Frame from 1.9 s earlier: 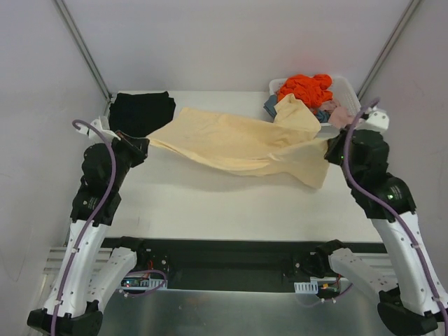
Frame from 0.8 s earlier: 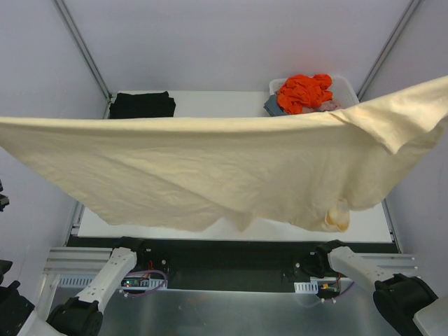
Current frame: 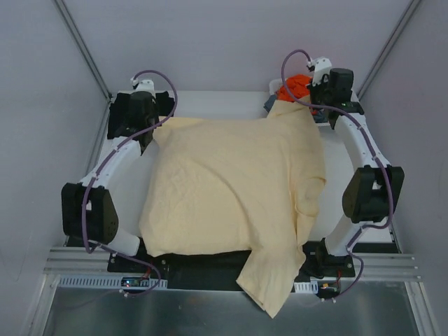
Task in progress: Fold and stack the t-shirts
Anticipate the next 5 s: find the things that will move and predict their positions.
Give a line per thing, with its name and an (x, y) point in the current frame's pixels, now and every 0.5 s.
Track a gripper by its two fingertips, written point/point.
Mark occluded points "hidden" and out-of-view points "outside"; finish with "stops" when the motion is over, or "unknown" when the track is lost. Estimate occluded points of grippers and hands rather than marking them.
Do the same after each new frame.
pale yellow t-shirt: (238, 192) (241, 188) (242, 194) (242, 200) (243, 203) (243, 204) (243, 204) (243, 204) (242, 202) (241, 198) (240, 192)
robot's left gripper: (149, 114)/(149, 114) (157, 120)/(158, 120) (154, 136)/(155, 136) (152, 154)/(153, 154) (146, 155)/(147, 155) (142, 169)/(149, 166) (142, 164)/(164, 153) (161, 171)/(182, 161) (159, 170)/(179, 159) (156, 168)/(175, 157) (159, 160)/(178, 149)
robot's right gripper: (313, 96)/(313, 96) (298, 104)/(298, 104) (293, 125)/(293, 125) (307, 153)/(307, 153) (317, 167)/(317, 167) (315, 199)/(320, 200) (293, 189)/(318, 190) (295, 167)/(318, 173) (307, 163)/(320, 167) (318, 158)/(318, 158) (314, 148)/(321, 148)

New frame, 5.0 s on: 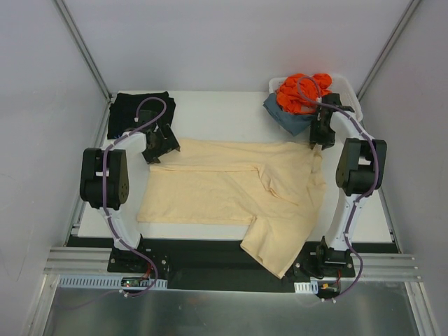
pale yellow t-shirt: (239, 191) (239, 191) (239, 190) (240, 181) stops
robot's left gripper: (159, 160)/(178, 149) (156, 168)/(176, 156) (157, 193)/(176, 180) (157, 180)/(176, 167) (144, 190)/(163, 175) (135, 217)/(146, 203) (141, 215)/(145, 209) (144, 209)/(144, 209) stops
robot's right gripper: (313, 148)/(322, 148) (288, 169)/(311, 172) (292, 189)/(313, 198) (295, 167)/(314, 177) (301, 166)/(322, 175) (297, 170)/(320, 177) (296, 172)/(319, 179) (272, 194)/(295, 188) (267, 249)/(282, 238) (267, 245)/(278, 237) (278, 238)/(278, 238)

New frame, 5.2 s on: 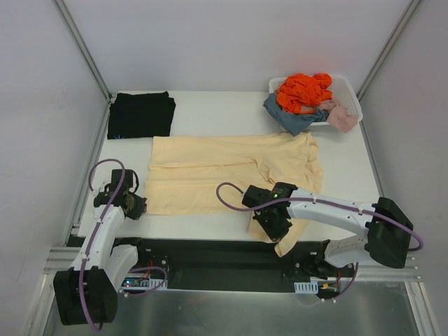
pale yellow t-shirt: (239, 181) (236, 181) (234, 179) (234, 171) (232, 168) (232, 166) (233, 165) (233, 165) (232, 165) (235, 178) (237, 188)
robot's left gripper: (142, 211)/(143, 210) (139, 219)/(139, 219) (137, 202)/(138, 202) (138, 187)/(139, 186) (140, 178)/(140, 177) (141, 170)/(143, 167) (133, 174)/(149, 156) (152, 168)/(170, 152) (163, 176)/(180, 162) (156, 183)/(173, 167) (149, 194)/(167, 177)
robot's right gripper: (277, 241)/(277, 241) (282, 247)/(282, 247) (282, 197)/(282, 197) (287, 160)/(287, 160) (288, 144)/(288, 144) (288, 142)/(288, 142) (269, 134)/(285, 121) (269, 152)/(291, 144) (276, 171)/(297, 172) (283, 180)/(305, 185) (283, 182)/(306, 184)

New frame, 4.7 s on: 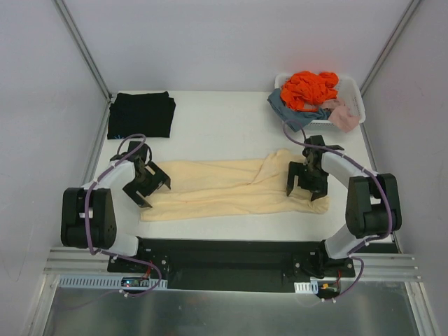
pale yellow t-shirt: (237, 188) (237, 188) (237, 188) (237, 188) (237, 188) (237, 188) (214, 185) (222, 178) (227, 174) (228, 172) (230, 169)
robot's left gripper: (151, 205)/(169, 188) (144, 182)/(163, 166) (143, 183)/(162, 167) (143, 183)/(162, 167) (160, 173)/(180, 159) (172, 179)/(191, 166) (163, 200)/(182, 185) (188, 216)/(209, 202) (198, 210)/(219, 198) (193, 205)/(215, 196) (202, 208)/(222, 198)
robot's right gripper: (289, 194)/(311, 198) (263, 170)/(284, 169) (254, 171)/(275, 171) (234, 161)/(255, 160) (247, 161)/(269, 162) (266, 171)/(287, 178) (230, 141)/(249, 147) (222, 115)/(237, 123) (233, 106)/(249, 112) (225, 153)/(245, 156) (228, 155)/(247, 159)

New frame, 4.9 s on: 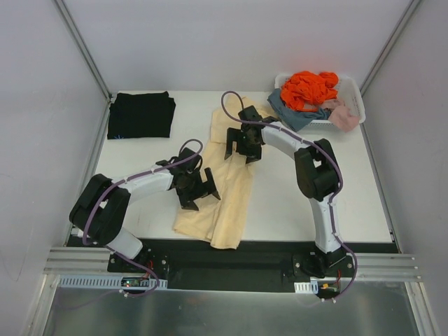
pale yellow t-shirt: (229, 170) (239, 160) (240, 159) (239, 160) (239, 160) (239, 160) (239, 160) (239, 160) (239, 160) (238, 161) (237, 169)
robot's left gripper: (199, 208)/(220, 198) (223, 202)/(243, 191) (216, 191)/(237, 185) (192, 215)/(214, 210) (191, 226)/(213, 220) (205, 226)/(210, 224) (208, 226)/(209, 226) (205, 227)/(207, 226) (206, 227)/(207, 227) (207, 229)/(208, 228) (206, 239)/(206, 239)
robot's right gripper: (227, 158)/(247, 162) (237, 138)/(255, 142) (248, 135)/(269, 136) (270, 180)/(291, 186) (257, 218)/(280, 218) (237, 223)/(258, 217) (225, 230)/(244, 222) (233, 225)/(252, 214) (259, 232)/(277, 230) (263, 234)/(264, 234) (258, 243)/(259, 243)

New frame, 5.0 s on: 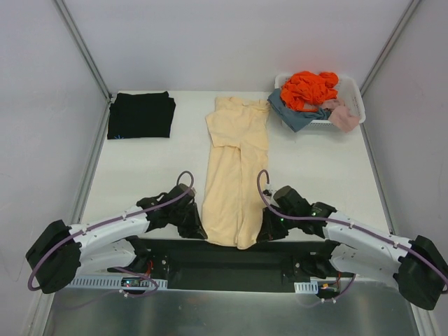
pale yellow t-shirt: (237, 170) (237, 153) (238, 149) (239, 145) (239, 145) (239, 145) (239, 145) (239, 145) (239, 146) (237, 153) (237, 158)
robot's left gripper: (206, 237)/(207, 236) (211, 197)/(211, 197) (214, 166)/(214, 166) (215, 150)/(216, 150) (207, 151)/(227, 146) (195, 168)/(217, 163) (205, 187)/(211, 185) (210, 188)/(210, 188) (209, 188)/(210, 188) (209, 189)/(210, 189) (202, 219)/(202, 218)
robot's right gripper: (257, 240)/(258, 240) (257, 201)/(257, 201) (262, 171)/(262, 171) (264, 158)/(265, 158) (257, 154)/(273, 157) (257, 171)/(278, 172) (262, 190)/(282, 194) (261, 188)/(277, 193) (265, 192)/(270, 194) (264, 194)/(264, 194) (266, 224)/(266, 224)

